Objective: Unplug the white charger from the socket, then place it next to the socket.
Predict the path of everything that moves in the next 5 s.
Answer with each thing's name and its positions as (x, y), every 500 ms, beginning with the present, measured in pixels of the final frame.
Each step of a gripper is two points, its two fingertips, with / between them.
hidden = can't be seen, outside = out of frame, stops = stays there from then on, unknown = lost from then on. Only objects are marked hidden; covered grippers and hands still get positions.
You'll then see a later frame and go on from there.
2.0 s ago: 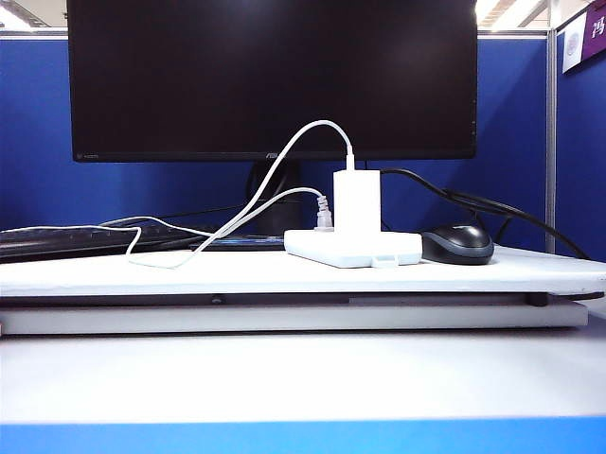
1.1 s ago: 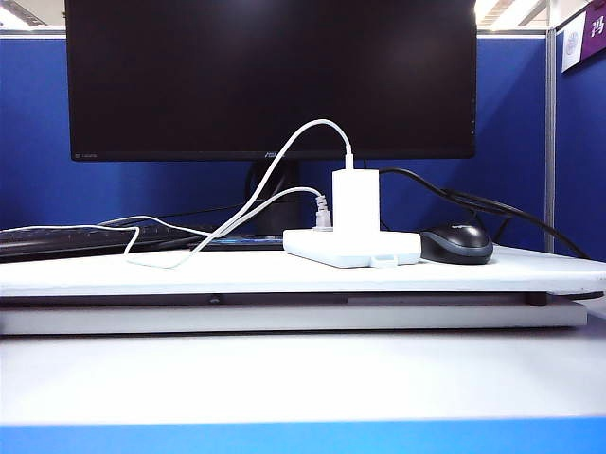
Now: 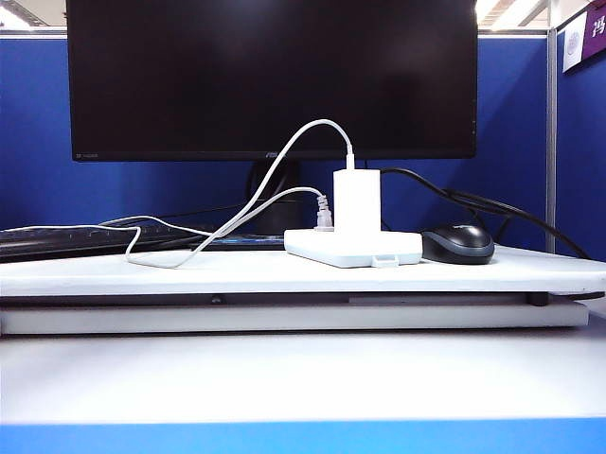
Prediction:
robot's left gripper: outside (267, 49)/(267, 49) (258, 84)/(258, 84) (267, 85)/(267, 85) (269, 83)/(269, 83) (270, 86)/(270, 86) (273, 86)/(273, 86) (285, 127)/(285, 127) (294, 167)/(294, 167) (299, 172)/(299, 172) (314, 165)/(314, 165)
robot's right gripper: outside (501, 3)/(505, 4) (395, 97)/(398, 98) (362, 137)/(365, 138) (375, 164)/(378, 165) (341, 169)/(409, 178) (335, 167)/(399, 176) (321, 176)/(383, 185) (319, 189)/(381, 197) (320, 189)/(381, 197) (324, 196)/(378, 202)

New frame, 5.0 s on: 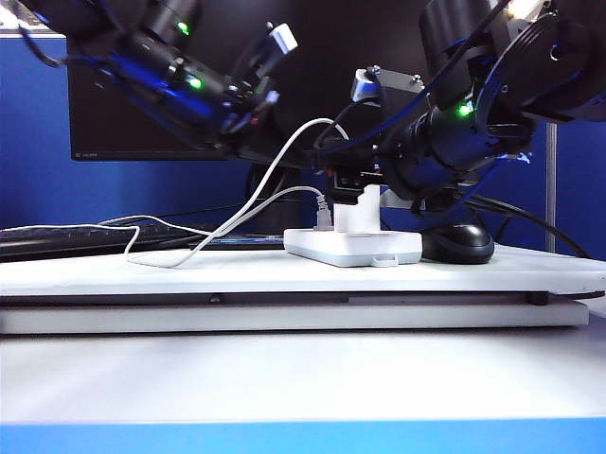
robot's left gripper: (314, 165)/(314, 165) (316, 182)/(316, 182) (304, 199)/(304, 199) (307, 202)/(307, 202) (308, 202)/(308, 202) (305, 205)/(305, 205) (300, 205)/(300, 205) (304, 199)/(304, 199) (305, 207)/(305, 207) (304, 217)/(304, 217) (307, 226)/(307, 226)
robot's right gripper: (324, 196)/(378, 202) (325, 196)/(378, 202) (325, 191)/(377, 197) (329, 198)/(373, 202) (322, 186)/(367, 192) (322, 201)/(367, 205) (334, 202)/(367, 204) (331, 202)/(363, 204) (326, 201)/(358, 204) (319, 201)/(350, 204) (316, 201)/(346, 204)

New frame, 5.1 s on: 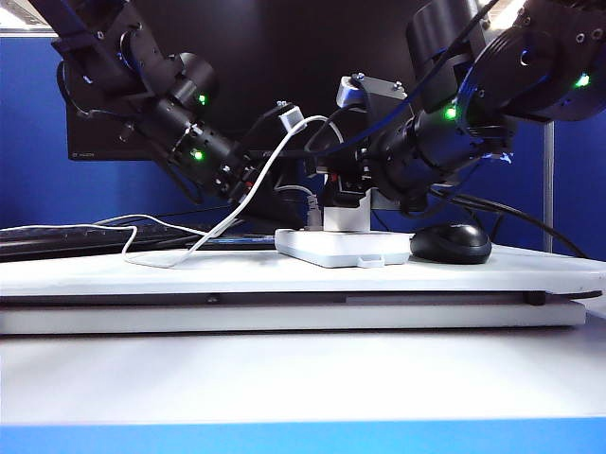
white charger: (347, 200) (346, 200) (346, 199) (346, 198) (347, 196) (347, 194) (348, 192) (346, 181) (342, 158) (350, 149) (349, 134)
white power strip: (342, 247) (342, 247) (341, 247) (343, 247) (345, 245) (347, 244) (348, 242) (354, 243) (359, 248) stops
robot's left gripper: (309, 226)/(309, 226) (312, 229)/(312, 229) (312, 231)/(312, 231) (313, 231)/(313, 231) (314, 231)/(314, 231) (318, 232)/(318, 232) (317, 232)/(317, 232) (319, 232)/(319, 232) (325, 231)/(325, 231) (329, 214)/(329, 214) (309, 164)/(309, 164)
robot's right gripper: (316, 201)/(346, 204) (315, 201)/(346, 205) (311, 200)/(342, 202) (315, 195)/(346, 199) (314, 190)/(345, 194) (313, 193)/(344, 193) (313, 188)/(343, 190) (317, 180)/(347, 182) (312, 156)/(343, 160) (324, 154)/(354, 158) (326, 127)/(357, 133)

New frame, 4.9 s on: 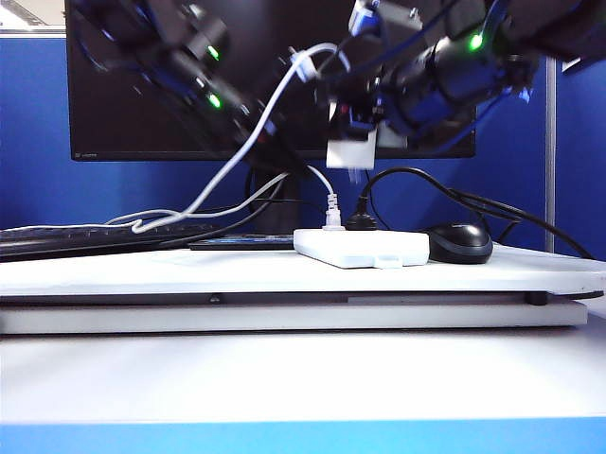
white charger: (352, 135) (325, 126) (304, 123) (289, 135) (287, 185) (269, 218) (254, 239) (249, 246) stops
robot's left gripper: (315, 174)/(315, 174) (284, 78)/(284, 78) (267, 5)/(267, 5) outside outside outside outside outside outside outside outside
robot's right gripper: (327, 132)/(357, 137) (296, 115)/(324, 129) (280, 110)/(308, 127) (262, 140)/(291, 153) (262, 187)/(292, 197) (250, 216)/(281, 224) (244, 190)/(288, 203) (280, 122)/(282, 123) outside outside outside

